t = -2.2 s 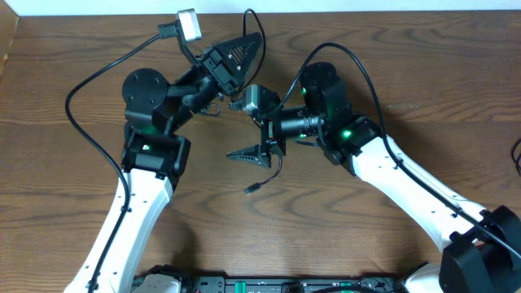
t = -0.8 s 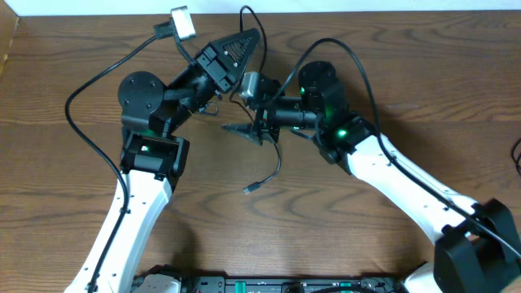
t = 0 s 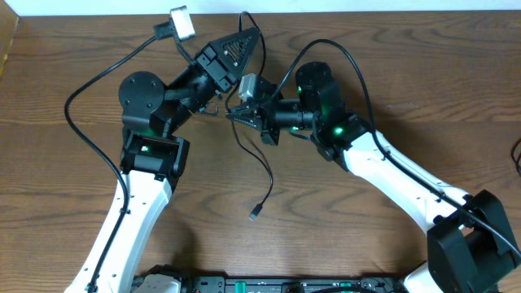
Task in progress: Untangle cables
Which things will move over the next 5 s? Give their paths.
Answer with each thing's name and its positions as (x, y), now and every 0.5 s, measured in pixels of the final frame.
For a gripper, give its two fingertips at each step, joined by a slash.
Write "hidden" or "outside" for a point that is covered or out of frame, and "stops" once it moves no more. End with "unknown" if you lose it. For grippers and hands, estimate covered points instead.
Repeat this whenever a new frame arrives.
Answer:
black USB cable: (251, 107) (271, 125) (309, 130) (368, 123) (434, 111) (500, 100) (495, 99) (507, 142) (501, 46) (490, 51) hidden
robot's left gripper: (254, 33)/(256, 32) (248, 48)/(256, 47) (248, 81)/(257, 81) (259, 110)/(269, 111) (266, 116)/(275, 118) (285, 129)/(294, 134) (311, 144)/(319, 152) (316, 147)/(324, 155) (321, 153)/(329, 161) stops
robot's right gripper: (229, 115)/(229, 115) (259, 108)/(259, 108) (321, 102)/(321, 102) (384, 110)/(384, 110) (490, 52)/(490, 52) outside outside outside outside outside outside

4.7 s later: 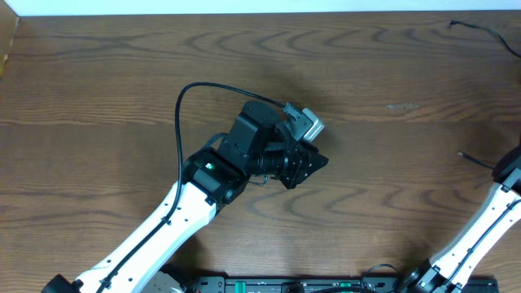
black USB cable: (488, 75) hidden hidden (493, 128) (493, 136) (495, 124) (491, 103) (488, 97) (490, 123) (488, 121) (486, 111)
robot's left gripper: (321, 153)/(329, 162) (321, 154)/(329, 162) (321, 154)/(329, 162) (322, 155)/(328, 162) (322, 155)/(328, 162) (321, 157)/(327, 164) (321, 158)/(327, 165) (321, 158)/(327, 165) (322, 157)/(328, 164) (321, 159)/(327, 166) (323, 167)/(329, 173)
robot's right gripper: outside outside outside outside outside outside outside (519, 27)/(519, 27) outside outside outside

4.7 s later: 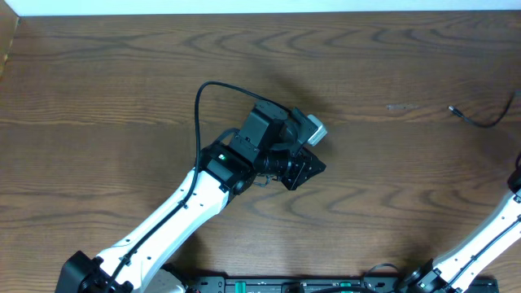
black USB cable: (490, 116) (483, 108) (479, 103) (479, 103) (479, 103) (479, 103) (479, 103) (486, 94) (480, 78) (484, 65) (478, 60)
robot's left gripper: (321, 163)/(327, 169) (325, 170)/(330, 176) (329, 174)/(334, 181) (331, 178)/(337, 185) (331, 177)/(336, 185) (328, 168)/(332, 176) stops
robot's right gripper: outside outside (488, 44)/(498, 72) (511, 103)/outside outside outside outside outside (518, 75)/outside outside (483, 37)/outside

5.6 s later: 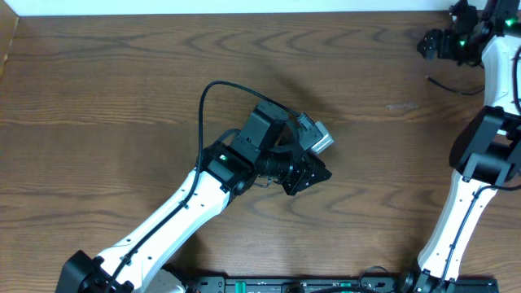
black USB cable: (477, 59) (477, 59) (485, 70) (495, 77) (497, 76) stops
robot's left gripper: (327, 169)/(332, 176) (327, 170)/(331, 178) (326, 171)/(331, 178) (327, 171)/(331, 178) (326, 171)/(331, 178) (326, 171)/(331, 178) (325, 170)/(330, 177) (269, 140)/(283, 149) (196, 134)/(214, 136) (187, 137)/(210, 140) (174, 144)/(198, 145)
robot's right gripper: (422, 46)/(455, 49) (421, 60)/(454, 66) (462, 78)/(498, 89) (511, 103)/outside (482, 95)/(518, 106) (454, 55)/(490, 60) (515, 58)/outside outside (450, 65)/(497, 76) (409, 99)/(455, 101) (395, 137)/(442, 138)

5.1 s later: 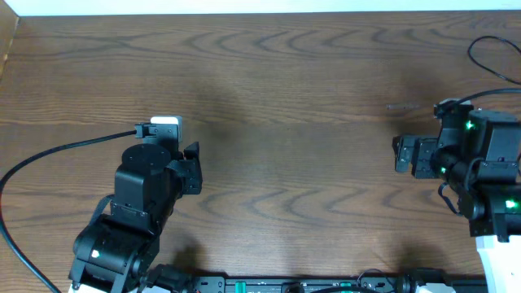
robot's left gripper: (174, 144)/(198, 145) (151, 164)/(180, 163) (156, 178)/(202, 182) (155, 180)/(202, 184) (155, 180)/(202, 184) (135, 202)/(183, 198) (132, 202)/(177, 193) (138, 178)/(181, 169) (137, 171)/(179, 163) (143, 169)/(187, 165) (144, 168)/(188, 166)
robot's right gripper: (394, 141)/(441, 142) (400, 151)/(449, 152) (404, 159)/(453, 163) (401, 170)/(449, 175) stops

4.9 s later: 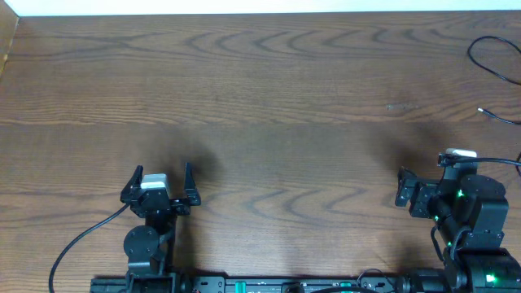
robot's right gripper: (401, 171)/(448, 176) (401, 171)/(448, 176) (403, 172)/(451, 177) (399, 165)/(446, 165) (395, 161)/(441, 160) (388, 164)/(433, 163) stops

